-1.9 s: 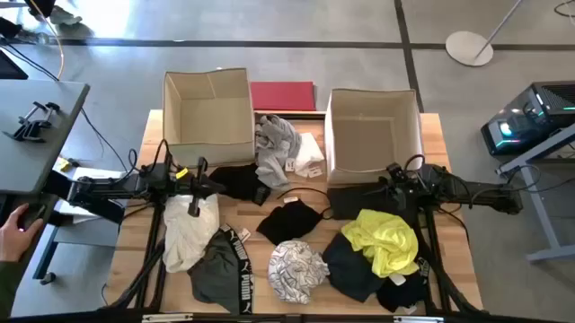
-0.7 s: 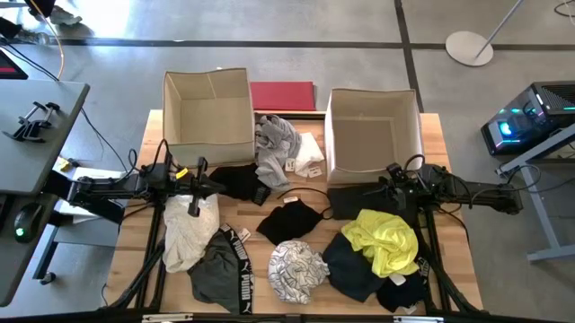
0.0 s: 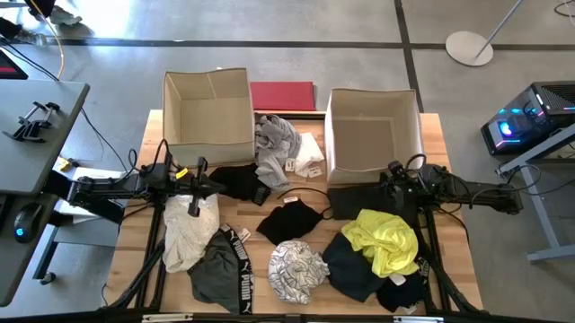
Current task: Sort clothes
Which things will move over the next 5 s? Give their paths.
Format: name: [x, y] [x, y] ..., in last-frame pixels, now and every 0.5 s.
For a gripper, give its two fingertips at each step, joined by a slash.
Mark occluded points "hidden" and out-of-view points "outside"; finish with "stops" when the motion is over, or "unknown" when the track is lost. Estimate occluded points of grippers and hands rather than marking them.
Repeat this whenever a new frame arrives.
yellow garment: [382, 241] [382, 241] [382, 241] [382, 241] [382, 241] [376, 238] [362, 229] [356, 212] [377, 157] [399, 103] [392, 108]
robot's left gripper: [226, 189]/[226, 189] [226, 189]/[226, 189] [225, 187]/[225, 187] [223, 174]/[223, 174] stops
robot's right gripper: [362, 188]/[362, 188] [370, 181]/[370, 181] [372, 188]/[372, 188] [376, 233]/[376, 233] [380, 242]/[380, 236] [381, 244]/[385, 228] [381, 238]/[382, 236] [367, 184]/[368, 181] [438, 68]/[441, 66] [422, 69]/[426, 66] [372, 103]/[373, 101]

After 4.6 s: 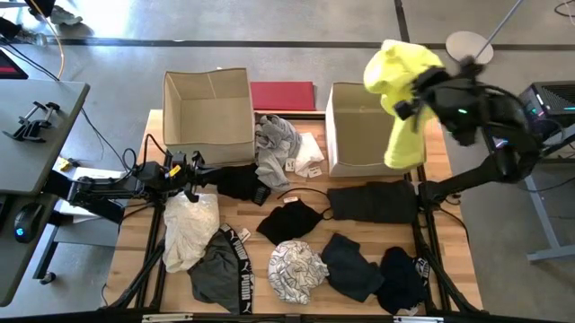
yellow garment: [403, 92] [389, 111] [374, 130] [366, 142] stops
white and grey patterned garment: [296, 271] [296, 271] [296, 271] [296, 271] [296, 271] [296, 271] [296, 271] [296, 271] [294, 271] [293, 271] [287, 261]
robot's right gripper: [411, 68]/[414, 66] [367, 114]/[368, 112] [368, 137]/[374, 129] [372, 132]/[382, 120] [357, 213]/[357, 197] [343, 264]/[337, 246] [305, 266]/[297, 250] [302, 266]/[296, 251] [295, 269]/[289, 253] [301, 267]/[294, 252] [293, 258]/[292, 257]

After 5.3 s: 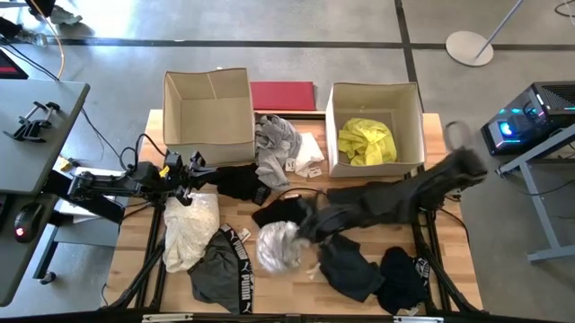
white and grey patterned garment: [281, 247] [348, 173] [354, 136] [323, 139] [311, 163] [304, 186] [299, 224] [278, 222] [269, 221] [263, 222] [272, 217]
small black garment: [284, 216] [287, 209] [296, 209] stops
robot's left gripper: [218, 173]/[218, 173] [218, 172]/[218, 172] [218, 173]/[218, 173] [227, 183]/[226, 187] [285, 171]/[285, 191] [320, 218]/[310, 234] [297, 251]/[296, 252] [291, 216]/[291, 216] [289, 212]/[289, 212] [289, 212]/[289, 212] [271, 208]/[269, 216]
robot's right gripper: [292, 232]/[292, 231] [389, 92]/[389, 92] [390, 79]/[390, 79] [332, 85]/[332, 85] [309, 123]/[309, 123] [308, 137]/[308, 137] [328, 166]/[329, 165] [325, 204]/[328, 185] [292, 220]/[293, 200] [263, 228]/[261, 211] [266, 215]/[266, 215]

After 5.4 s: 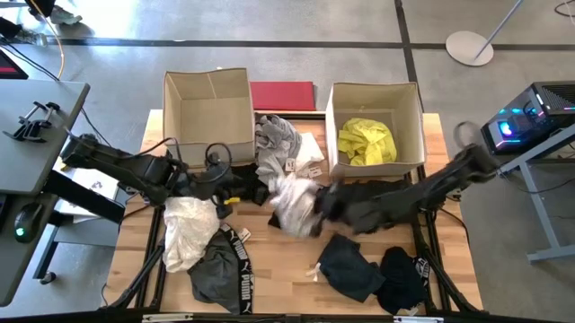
white and grey patterned garment: [296, 205] [357, 131] [358, 144] [355, 140] [351, 143] stops
dark blue garment: [350, 267] [350, 267] [350, 267] [350, 267] [350, 267] [350, 267] [350, 267] [350, 267] [346, 263] [340, 256] [332, 246]
robot's left gripper: [242, 178]/[245, 188] [249, 186]/[252, 195] [251, 187]/[254, 197] [252, 189]/[255, 199] [252, 189]/[255, 199] [252, 192]/[254, 201] [255, 192]/[257, 202] [259, 192]/[261, 202] [261, 192]/[263, 203] [265, 195]/[267, 206] [288, 216]/[288, 227]
robot's right gripper: [300, 186]/[301, 186] [379, 103]/[380, 102] [369, 137]/[375, 133] [371, 123]/[383, 117] [356, 141]/[364, 136] [365, 121]/[375, 115] [339, 212]/[341, 198] [342, 282]/[343, 269] [342, 278]/[341, 260] [339, 261]/[339, 260] [336, 256]/[336, 255]

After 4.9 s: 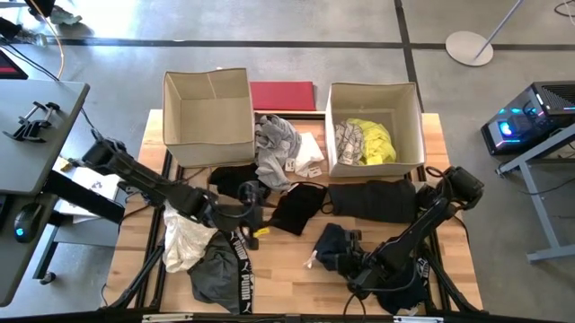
dark blue garment: [336, 249] [315, 236] [304, 231] [293, 213] [261, 161] [226, 111] [214, 126] [214, 128] [220, 128] stops
robot's left gripper: [282, 210]/[282, 220] [313, 241]/[310, 252] [308, 220]/[307, 239] [307, 232]/[306, 235] [265, 173]/[266, 175] [210, 89]/[212, 91] [211, 116]/[214, 118] [202, 112]/[212, 118] [207, 114]/[217, 122] [208, 99]/[215, 104] [251, 138]/[254, 146]
robot's right gripper: [337, 258]/[337, 257] [312, 239]/[312, 239] [304, 234]/[304, 234] [306, 236]/[307, 228] [330, 223]/[335, 210] [326, 230]/[331, 217] stops

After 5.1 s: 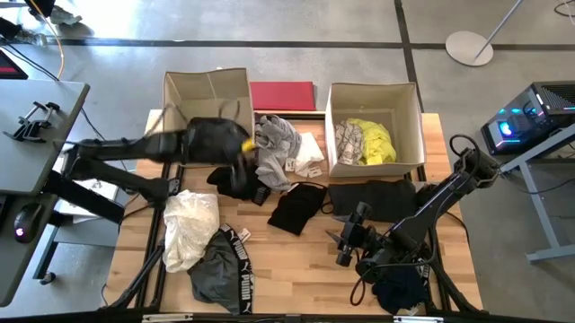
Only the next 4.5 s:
small black garment: [296, 209] [296, 209] [296, 209] [294, 212] [302, 196] [251, 114] [229, 102] [218, 112] [210, 120] [211, 121]
robot's left gripper: [262, 153]/[263, 162] [305, 206]/[304, 215] [310, 195]/[312, 206] [304, 204]/[304, 209] [307, 198]/[307, 198] [251, 108]/[251, 108] [216, 103]/[216, 103] [215, 126]/[216, 127] [209, 114]/[219, 122] [216, 118]/[225, 128]

